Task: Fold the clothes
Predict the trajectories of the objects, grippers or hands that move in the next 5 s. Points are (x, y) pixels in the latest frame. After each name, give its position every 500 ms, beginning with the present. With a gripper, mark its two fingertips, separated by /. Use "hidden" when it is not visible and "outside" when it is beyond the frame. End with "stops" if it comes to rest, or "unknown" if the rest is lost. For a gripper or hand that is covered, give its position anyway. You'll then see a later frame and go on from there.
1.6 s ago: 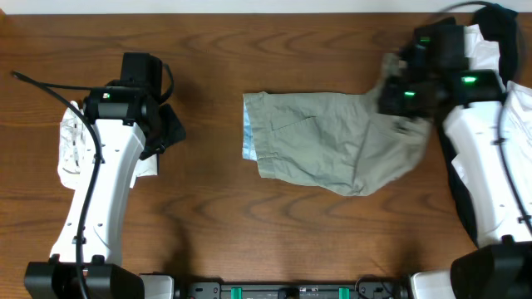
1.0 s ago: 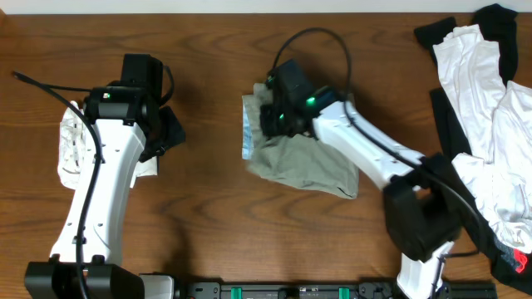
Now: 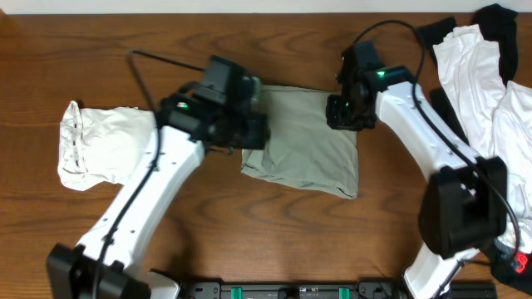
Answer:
olive green shorts: (302, 140) (296, 140) (290, 141) (277, 143) (263, 144) (255, 154) (256, 158) (252, 160) (246, 164) (178, 151) (110, 138)
robot's left gripper: (251, 134)/(271, 136) (251, 152)/(269, 155) (231, 149)/(248, 152) (197, 140)/(214, 144) (179, 114)/(207, 115) (175, 176)/(212, 167) (204, 191)/(239, 176) (229, 177)/(249, 168) (217, 181)/(218, 180) (137, 145)/(138, 144) (77, 142)/(80, 140)
robot's right gripper: (331, 125)/(337, 125) (330, 133)/(336, 133) (333, 135)/(337, 135) (325, 105)/(330, 105) (310, 106)/(318, 106) (304, 140)/(311, 139) (306, 145)/(313, 144) (308, 147)/(314, 147) (312, 152)/(316, 151) (327, 137)/(332, 136) (331, 141)/(336, 140)

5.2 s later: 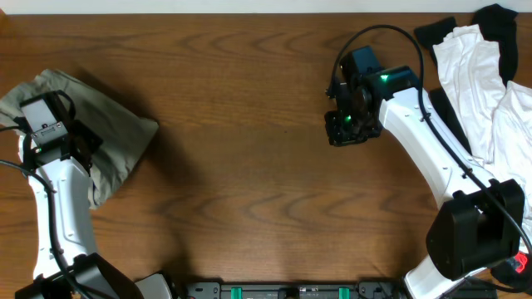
olive green shorts: (83, 133) (71, 121) (71, 139) (75, 154) (76, 154) (90, 138) (123, 120) stops
folded white garment: hidden (85, 149) hidden hidden hidden hidden (116, 128) hidden (116, 128) hidden (116, 128)
robot's left gripper: (71, 147)/(74, 145) (68, 125)/(70, 123) (37, 167)/(63, 137) (37, 169)/(49, 148) (59, 160)/(62, 154) (89, 142)/(91, 138) (118, 127)/(133, 115) (95, 105)/(130, 84) (177, 101)/(221, 101) (166, 122)/(212, 122) (143, 167)/(193, 169)
robot's right gripper: (331, 141)/(336, 140) (331, 141)/(337, 140) (332, 141)/(337, 141) (332, 142)/(337, 141) (334, 146)/(339, 145) (334, 148)/(340, 147) (334, 146)/(339, 145) (328, 132)/(334, 131) (331, 94)/(368, 94) (386, 103)/(432, 109) (399, 176)/(450, 175)

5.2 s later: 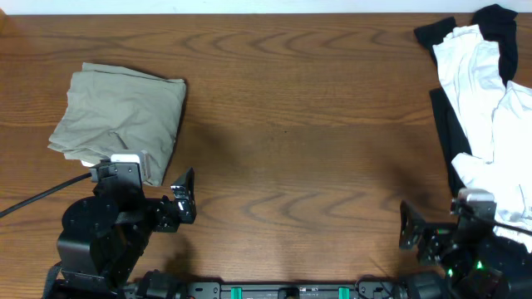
robot's left gripper: (142, 168)/(192, 170) (142, 168)/(192, 170) (142, 168)/(192, 170) (142, 168)/(192, 170) (142, 169)/(192, 170) (142, 168)/(192, 170) (131, 186)/(182, 184) (127, 195)/(172, 185) (128, 175)/(170, 165) (133, 173)/(176, 166) (137, 172)/(181, 167)
robot's right gripper: (402, 203)/(454, 203) (401, 212)/(452, 214) (407, 205)/(460, 203) (384, 165)/(432, 160) (377, 169)/(423, 163) stops

